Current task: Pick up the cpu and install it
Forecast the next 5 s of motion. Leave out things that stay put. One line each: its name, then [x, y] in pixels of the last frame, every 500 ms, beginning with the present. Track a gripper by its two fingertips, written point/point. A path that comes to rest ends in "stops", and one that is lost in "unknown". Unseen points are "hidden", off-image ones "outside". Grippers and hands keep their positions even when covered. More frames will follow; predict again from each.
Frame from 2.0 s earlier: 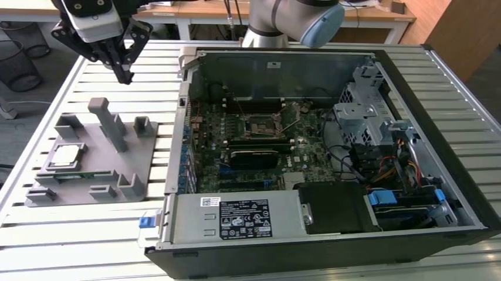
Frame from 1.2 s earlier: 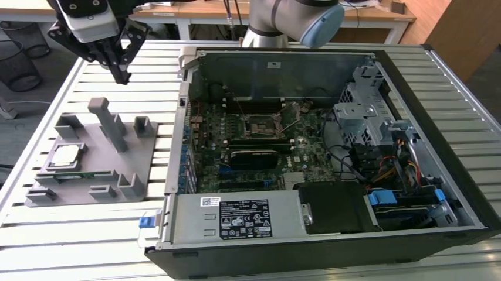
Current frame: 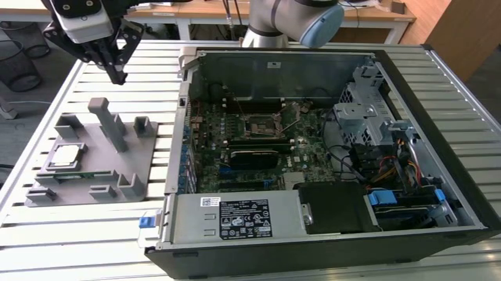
gripper: [121, 87]/[121, 87] [119, 88]/[119, 88] [118, 88]/[117, 88] [116, 88]/[116, 88] [114, 88]/[114, 88] [112, 88]/[112, 88] [111, 88]/[110, 88] [109, 88]/[108, 88] [107, 89]/[107, 89] stops

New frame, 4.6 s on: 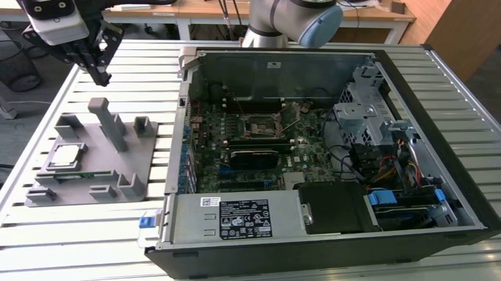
gripper: [105, 89]/[105, 89] [103, 89]/[103, 89] [101, 89]/[101, 89] [100, 89]/[99, 89] [98, 89]/[97, 89] [96, 90]/[95, 90] [94, 90]/[94, 90] [92, 90]/[92, 90] [90, 90]/[90, 90] stops

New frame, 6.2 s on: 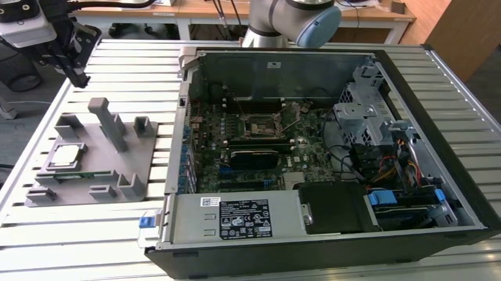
gripper: [84, 91]/[83, 91] [82, 91]/[81, 91] [79, 91]/[78, 91] [76, 91]/[76, 91] [74, 91]/[74, 91] [72, 91]/[72, 91] [71, 92]/[70, 92] [67, 92]/[67, 92] [60, 92]/[60, 92] [53, 93]/[53, 93] [46, 94]/[46, 94]

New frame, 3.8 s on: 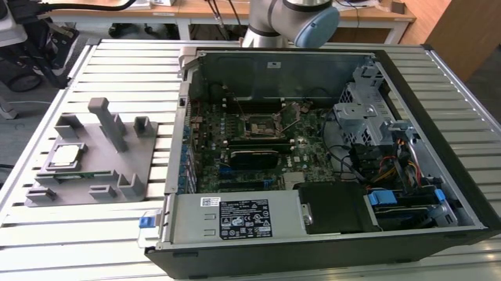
gripper: [64, 92]/[63, 92] [56, 92]/[56, 92] [49, 94]/[49, 94] [41, 95]/[41, 95] [33, 96]/[33, 96] [28, 96]/[27, 96] [25, 96]/[24, 96] [24, 97]/[23, 97] [25, 100]/[25, 100] [26, 103]/[25, 103] [27, 106]/[25, 106]

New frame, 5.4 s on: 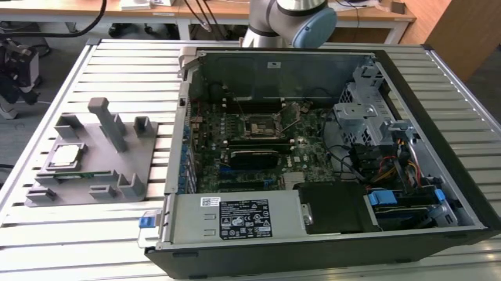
gripper: [34, 108]/[19, 107] [40, 110]/[15, 109] [45, 110]/[10, 109] [47, 111]/[10, 111] [49, 115]/[12, 114] [51, 118]/[15, 117] [54, 122]/[18, 121] [56, 125]/[21, 124] [59, 128]/[24, 128] [61, 131]/[26, 131] [62, 134]/[27, 134]

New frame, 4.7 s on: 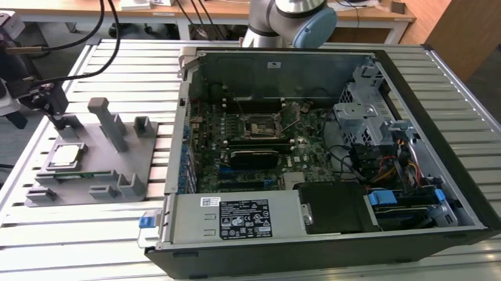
gripper: [61, 132]/[27, 132] [62, 135]/[27, 135] [63, 136]/[29, 136] [64, 137]/[30, 137] [64, 139]/[30, 139] [64, 141]/[30, 141] [64, 143]/[31, 144] [66, 146]/[33, 146] [67, 147]/[34, 148] stops

